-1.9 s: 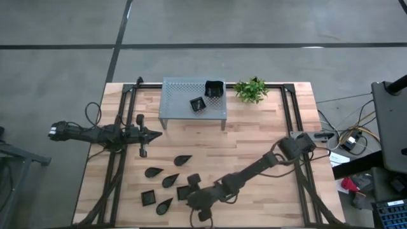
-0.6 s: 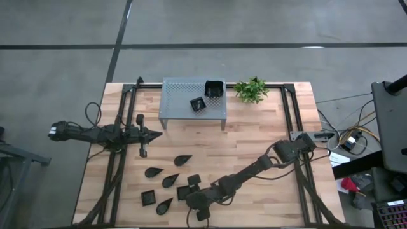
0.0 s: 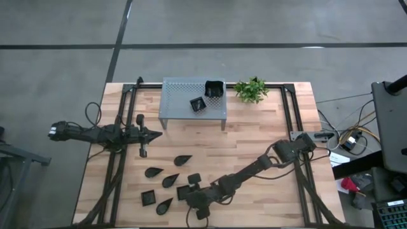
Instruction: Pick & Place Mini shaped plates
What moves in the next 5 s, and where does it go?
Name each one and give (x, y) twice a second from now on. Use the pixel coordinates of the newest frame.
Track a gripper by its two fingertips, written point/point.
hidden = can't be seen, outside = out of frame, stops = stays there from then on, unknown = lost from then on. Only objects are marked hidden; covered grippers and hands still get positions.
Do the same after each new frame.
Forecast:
black square mini plate: (184, 192) (184, 191) (184, 184) (186, 173) (192, 145) (196, 115) (197, 105) stops
robot's right gripper: (185, 199)/(185, 196) (186, 197)/(186, 196) (183, 193)/(183, 193) (188, 177)/(188, 177) (196, 152)/(196, 152) (200, 116)/(200, 116) (202, 104)/(202, 104) (201, 105)/(201, 105) (200, 106)/(198, 103) (200, 107)/(198, 102) (196, 117)/(195, 113)

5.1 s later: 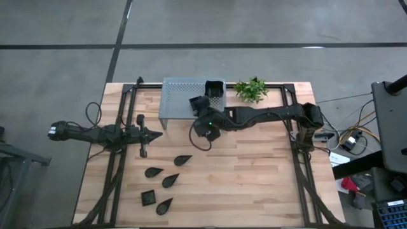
robot's right gripper: (196, 119)/(195, 115) (195, 122)/(194, 118) (196, 122)/(194, 118) (195, 121)/(194, 119) (195, 121)/(194, 119) (189, 117)/(187, 114) (185, 123)/(183, 123) (190, 163)/(188, 159) (208, 187)/(206, 184) (214, 200)/(212, 197) (217, 190)/(215, 187)

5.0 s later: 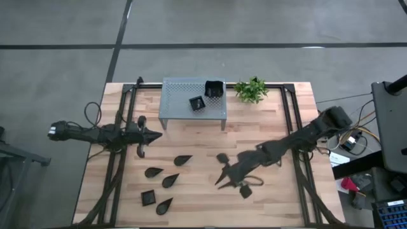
black teardrop mini plate: (182, 160) (182, 160) (182, 160) (182, 160) (182, 160) (182, 160) (182, 160) (182, 160) (181, 158) (179, 153) (175, 131)
robot's left gripper: (162, 135)/(162, 135) (164, 135)/(164, 136) (174, 141)/(174, 145) (188, 150)/(189, 154) (191, 154)/(192, 159) (187, 161)/(188, 166) (185, 164)/(186, 169) (184, 162)/(186, 167) (185, 163)/(185, 163) (182, 158)/(182, 158) (176, 134)/(176, 134)
robot's right gripper: (217, 190)/(215, 187) (226, 177)/(224, 175) (229, 175)/(228, 171) (245, 159)/(244, 156) (257, 152)/(256, 149) stops

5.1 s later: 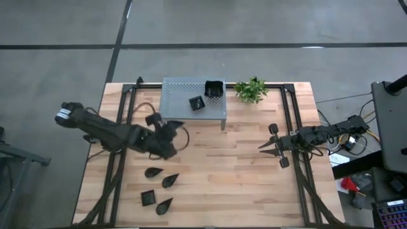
black teardrop mini plate: (174, 126) (167, 101) (174, 100) (175, 99) (175, 101) (176, 118) (178, 135) (186, 135) stops
robot's left gripper: (175, 128)/(175, 128) (167, 102)/(167, 102) (175, 103)/(175, 103) (175, 103)/(175, 103) (175, 104)/(175, 104) (175, 108)/(177, 112) (176, 130)/(177, 134) (180, 137)/(181, 141) (185, 136)/(186, 140) (189, 134)/(190, 139) (190, 134)/(191, 138)

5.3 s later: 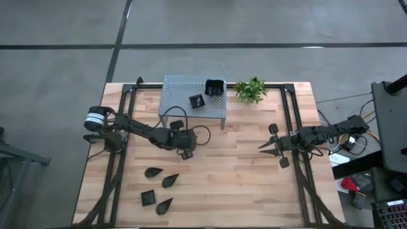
black teardrop mini plate: (188, 137) (188, 139) (187, 138) (190, 146) (188, 146) (180, 121) (174, 99) (173, 96) (174, 99) stops
robot's left gripper: (191, 136)/(192, 140) (189, 137)/(190, 141) (189, 138)/(189, 138) (192, 147)/(192, 147) (188, 146)/(188, 146) (178, 116)/(178, 116) (174, 99)/(174, 99) stops

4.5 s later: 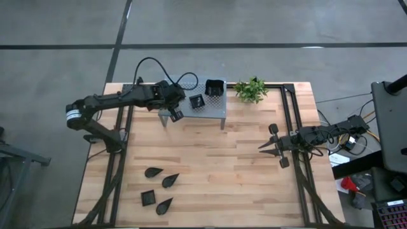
robot's left gripper: (177, 100)/(177, 100) (177, 100)/(177, 100) (176, 98)/(178, 102) (174, 97)/(176, 100) (177, 109)/(179, 113) (180, 134)/(181, 138) (178, 147)/(179, 152) (175, 160)/(176, 165) (175, 169)/(176, 173) (176, 171)/(176, 175) (175, 172)/(175, 177)

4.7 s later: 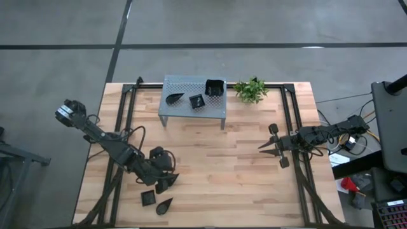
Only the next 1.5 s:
robot's left gripper: (176, 171)/(176, 175) (174, 174)/(174, 178) (176, 187)/(177, 191) (177, 189)/(178, 194)

